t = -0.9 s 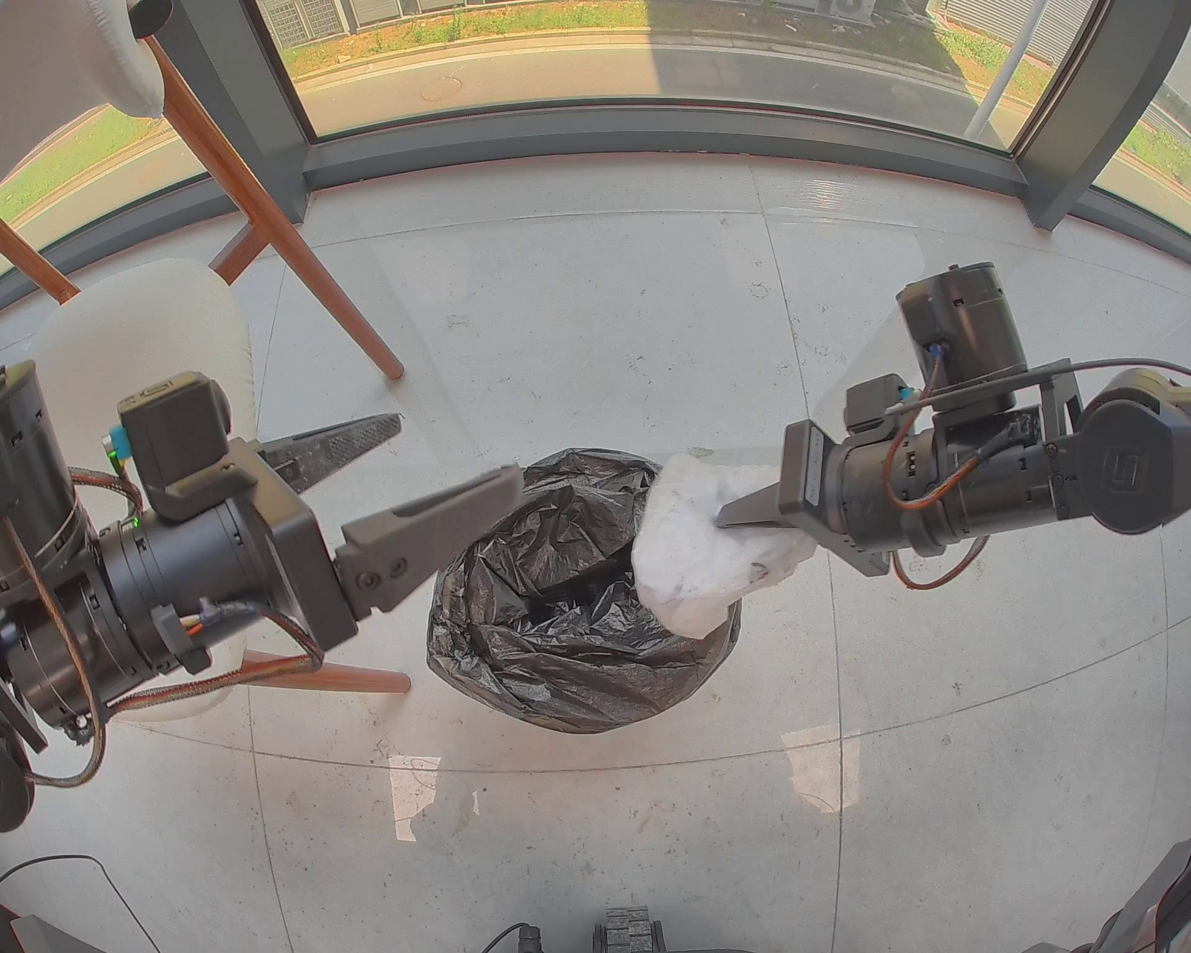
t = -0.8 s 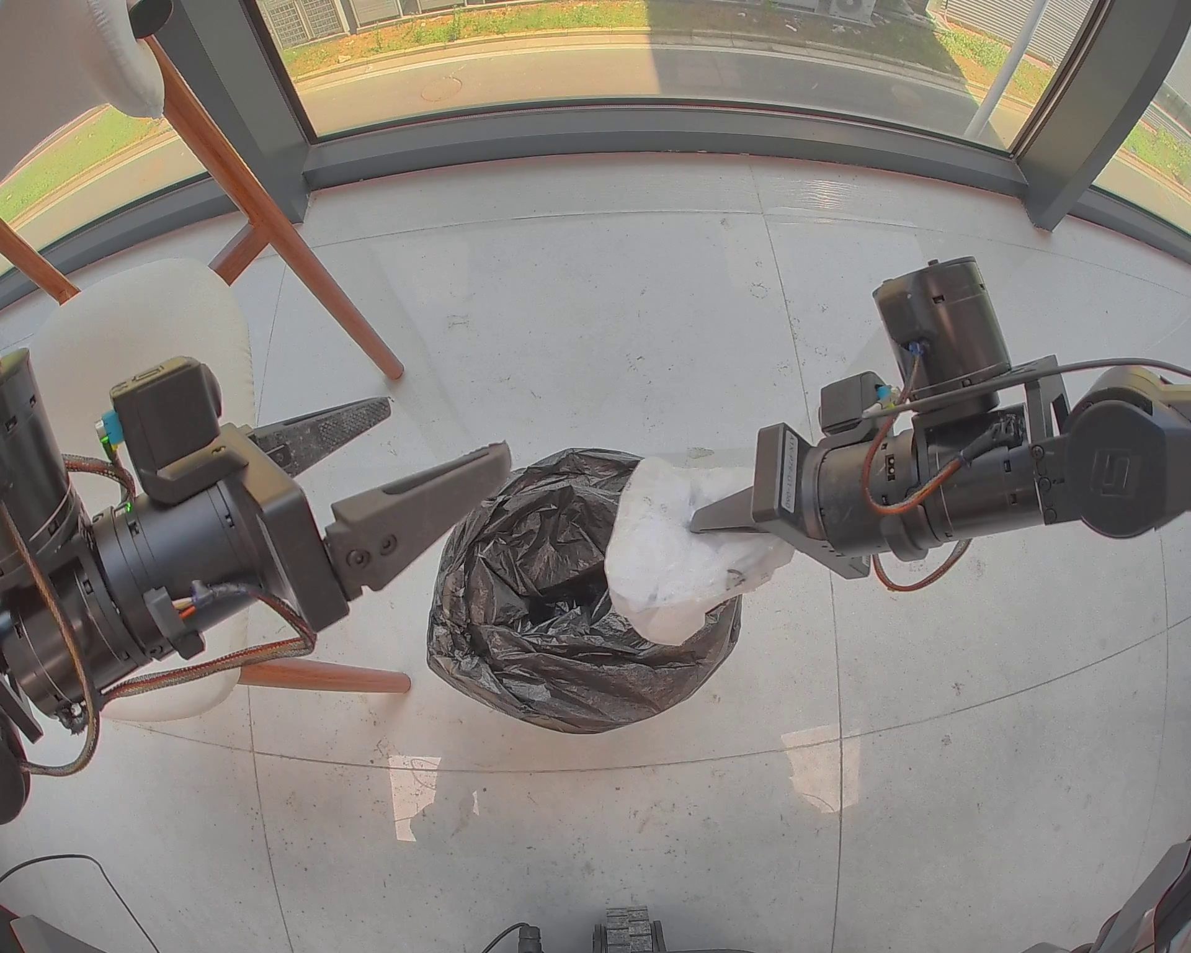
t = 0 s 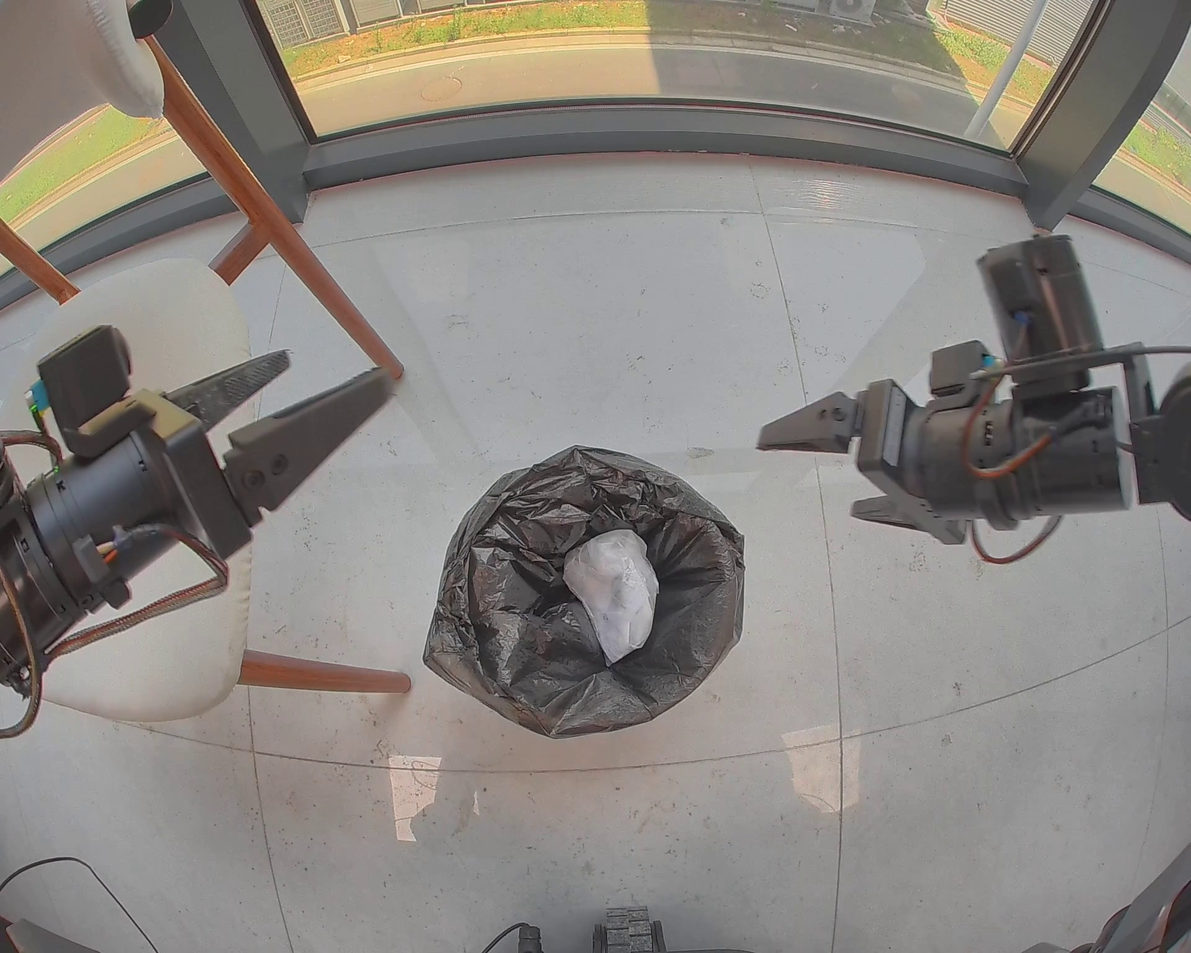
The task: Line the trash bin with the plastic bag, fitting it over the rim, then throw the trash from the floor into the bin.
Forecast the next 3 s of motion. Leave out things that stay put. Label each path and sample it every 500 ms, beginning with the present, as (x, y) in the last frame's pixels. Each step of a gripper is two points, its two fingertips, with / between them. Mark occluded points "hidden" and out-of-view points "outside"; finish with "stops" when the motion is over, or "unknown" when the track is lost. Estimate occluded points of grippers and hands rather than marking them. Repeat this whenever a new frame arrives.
robot's left gripper: (279, 361)/(378, 374) (89, 485)/(163, 491) (115, 775)/(194, 845) (53, 802)/(128, 832) (71, 807)/(158, 860) (16, 790)/(98, 814) (58, 804)/(144, 847)
robot's right gripper: (765, 449)/(854, 513) (1091, 512)/(1133, 567) (1148, 737)/outside (1105, 806)/(1169, 759) (1112, 800)/(1177, 757) stops

